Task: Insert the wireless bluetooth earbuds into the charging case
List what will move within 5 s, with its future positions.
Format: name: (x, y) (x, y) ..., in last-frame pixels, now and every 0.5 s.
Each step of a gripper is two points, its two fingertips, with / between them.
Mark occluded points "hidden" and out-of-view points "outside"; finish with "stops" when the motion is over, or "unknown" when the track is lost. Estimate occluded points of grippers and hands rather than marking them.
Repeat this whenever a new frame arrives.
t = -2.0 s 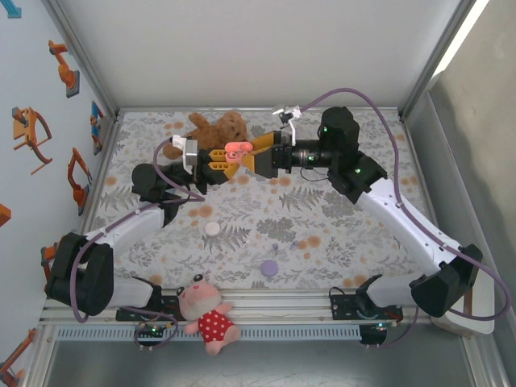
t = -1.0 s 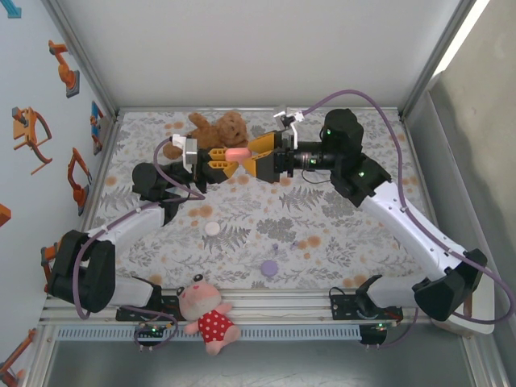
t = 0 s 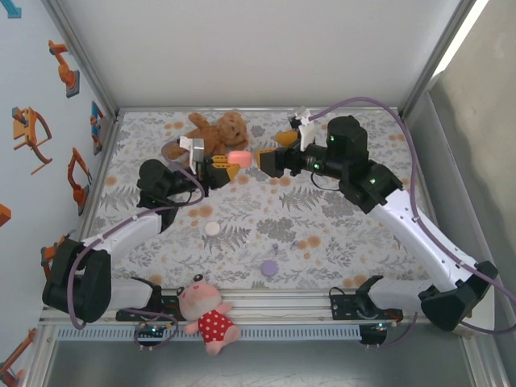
pink charging case: (239, 159) (238, 167) (245, 180) (249, 187) (251, 188) (256, 189) stops
robot's left gripper: (237, 165)/(238, 169) (235, 172)/(237, 174) (241, 184)/(244, 183) (247, 193)/(250, 192) (248, 192)/(252, 191) (244, 190)/(249, 189) (232, 170)/(240, 170) (190, 168)/(213, 174) (166, 179)/(196, 184) stops
robot's right gripper: (256, 154)/(275, 140) (274, 152)/(303, 145) (283, 151)/(313, 145) (288, 156)/(318, 150) (286, 157)/(317, 151) (286, 157)/(317, 151) (287, 161)/(317, 155) (281, 187)/(310, 182) (266, 232)/(293, 225) (256, 261)/(278, 254) (257, 271)/(277, 263)

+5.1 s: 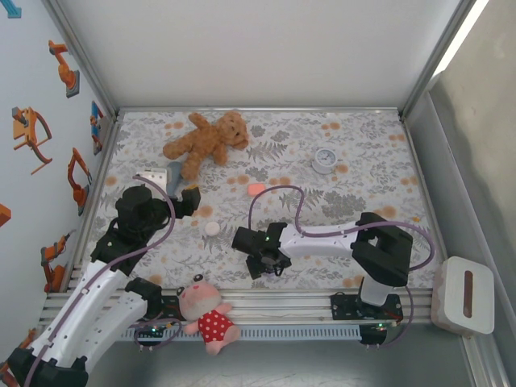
robot's left gripper: (164, 181)/(194, 186) (165, 182)/(195, 187) (166, 182)/(196, 187) (178, 179)/(205, 188) (199, 174)/(218, 187) (222, 176)/(232, 187) (243, 180)/(250, 188) (255, 185)/(259, 191) (260, 187)/(263, 191) stops
robot's right gripper: (257, 271)/(277, 264) (262, 273)/(277, 267) (267, 267)/(279, 261) (263, 234)/(273, 222) (268, 201)/(275, 187) (263, 193)/(268, 177) (261, 194)/(266, 178) (261, 192)/(265, 176) (261, 193)/(266, 177) (264, 194)/(268, 178) (265, 198)/(275, 170)

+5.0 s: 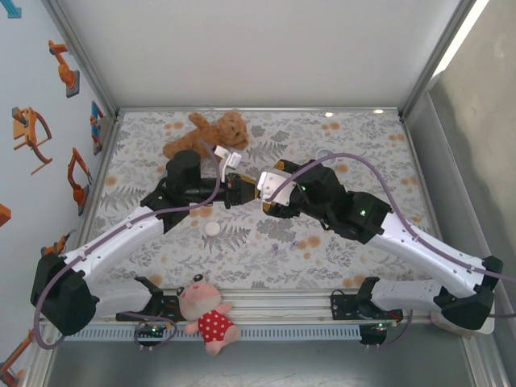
purple charging case: hidden hidden (251, 177) (249, 177) (247, 177) (245, 177) (244, 178) (240, 182) (236, 185) stops
robot's left gripper: (262, 188)/(263, 190) (250, 184)/(251, 188) (247, 182)/(248, 187) (245, 183)/(247, 188) (244, 183)/(246, 188) (243, 184)/(245, 189) (242, 185)/(243, 190) (237, 189)/(239, 194) (233, 192)/(234, 197) stops
robot's right gripper: (265, 198)/(276, 170) (275, 191)/(295, 164) (257, 189)/(270, 166) (253, 184)/(266, 162) (251, 174)/(265, 154) (248, 167)/(263, 148) (251, 162)/(266, 143) (269, 162)/(286, 152) (277, 187)/(290, 185) (277, 222)/(287, 223) (273, 241)/(280, 242)

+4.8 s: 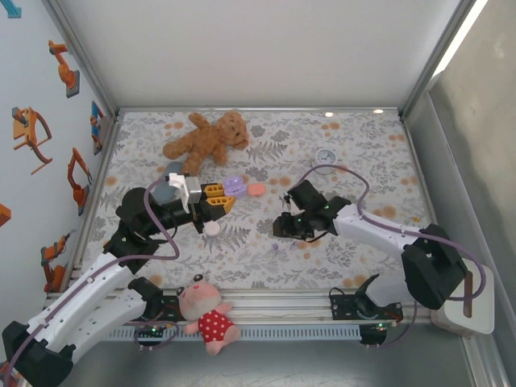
robot's right gripper: (275, 233)/(283, 234) (272, 245)/(278, 246) (274, 247)/(279, 247) (275, 248)/(279, 248) (274, 244)/(282, 244) (274, 246)/(281, 246) (275, 247)/(281, 247) (276, 248)/(280, 247) (276, 246)/(278, 246) (276, 222)/(278, 222) (275, 198)/(276, 197)

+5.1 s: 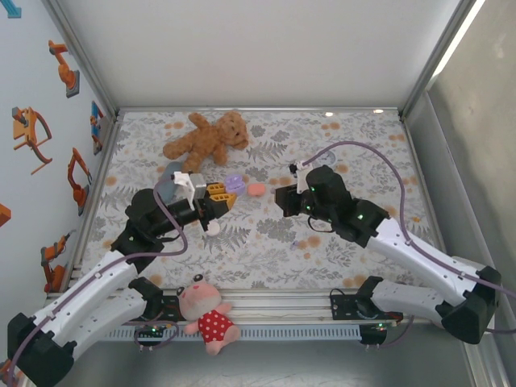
purple charging case: (235, 185) (238, 182) (241, 178) stops
robot's left gripper: (232, 191)/(234, 196) (238, 185)/(240, 189) stops
robot's right gripper: (275, 192)/(277, 192) (264, 170)/(265, 169) (248, 167)/(249, 166) (240, 172)/(241, 170) stops

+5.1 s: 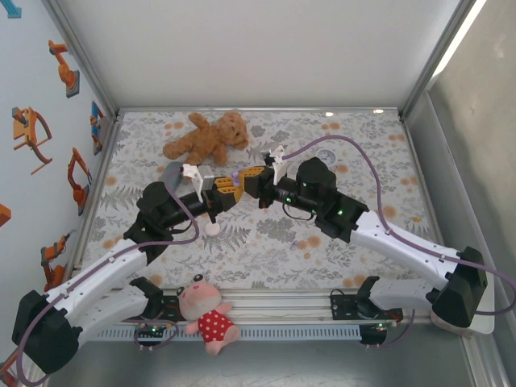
robot's right gripper: (239, 176)/(240, 175) (240, 177)/(241, 176) (240, 180)/(246, 174) (252, 168)/(262, 159) (250, 181)/(260, 171) (242, 183)/(252, 171) (241, 182)/(255, 166) (243, 181)/(258, 166) (245, 183)/(260, 167) (254, 177)/(273, 161) (284, 169)/(314, 165)

